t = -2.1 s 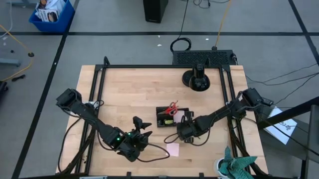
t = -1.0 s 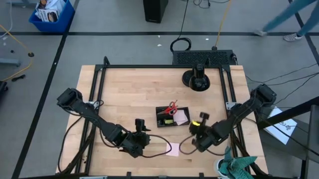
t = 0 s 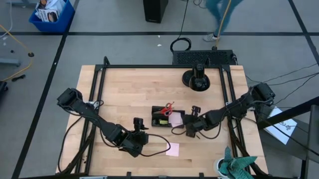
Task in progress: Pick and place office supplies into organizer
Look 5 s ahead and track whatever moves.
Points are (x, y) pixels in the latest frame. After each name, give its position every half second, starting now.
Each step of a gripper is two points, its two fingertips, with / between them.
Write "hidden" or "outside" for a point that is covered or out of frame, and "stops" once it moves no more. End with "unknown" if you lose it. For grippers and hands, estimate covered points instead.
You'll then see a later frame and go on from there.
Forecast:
pink sticky note pad: (172, 150) (172, 150) (172, 150) (171, 150) (170, 151) (170, 149) (168, 143) (166, 136) (165, 133) (167, 130) (172, 122)
robot's left gripper: (149, 128)/(149, 137) (150, 135)/(148, 144) (159, 146)/(155, 152) (164, 146)/(158, 150) (166, 147)/(161, 150) (167, 150)/(162, 152) (165, 147)/(164, 147) (162, 138)/(162, 138) (163, 134)/(163, 134) (164, 132)/(164, 132) (168, 124)/(168, 124)
robot's right gripper: (185, 120)/(185, 120) (188, 135)/(188, 135) (181, 148)/(181, 148) (179, 145)/(179, 145) (176, 147)/(176, 147) (176, 146)/(176, 146) (176, 144)/(176, 144) (176, 144)/(176, 144) (175, 144)/(175, 143) (178, 147)/(178, 147) (179, 148)/(179, 147)

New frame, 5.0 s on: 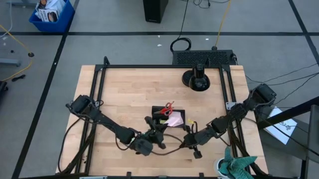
pink sticky note pad: (172, 122) (175, 122) (177, 121) (179, 121) (179, 120) (177, 118) stops
robot's left gripper: (168, 124)/(168, 124) (172, 125)/(172, 125) (183, 128)/(183, 128) (179, 124)/(179, 124) (178, 120)/(178, 120) (177, 118)/(177, 118) (176, 118)/(176, 118) (175, 118)/(175, 118) (175, 122)/(176, 126) (180, 125)/(179, 131) (175, 142)/(175, 144)
robot's right gripper: (179, 148)/(179, 147) (191, 160)/(190, 160) (203, 161)/(203, 161) (204, 147)/(204, 147) (205, 146)/(205, 146) (208, 147)/(208, 147) (211, 151)/(211, 150) (211, 151)/(211, 150) (211, 151)/(211, 151) (211, 151)/(211, 150) (206, 149)/(206, 149)

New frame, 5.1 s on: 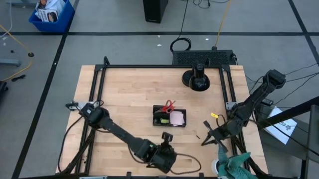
robot's left gripper: (174, 147)/(174, 148) (178, 152)/(178, 152) (176, 155)/(176, 155) (172, 151)/(172, 151) (170, 146)/(170, 146) (171, 143)/(171, 143) (173, 143)/(173, 143) (176, 137)/(176, 137) (177, 118)/(177, 118) (173, 99)/(173, 99) (149, 99)/(149, 99)
robot's right gripper: (203, 146)/(203, 146) (195, 138)/(195, 138) (194, 131)/(194, 131) (188, 130)/(188, 130) (184, 128)/(184, 128) (183, 126)/(183, 126) (183, 125)/(183, 125) (187, 120)/(187, 120) (193, 112)/(193, 112) (192, 105)/(192, 105) (198, 103)/(198, 103)

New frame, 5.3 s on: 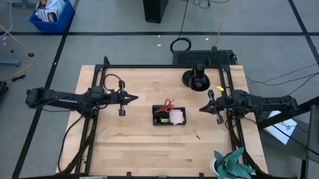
robot's left gripper: (139, 97)/(139, 97) (135, 100)/(135, 100) (136, 103)/(136, 103) stops

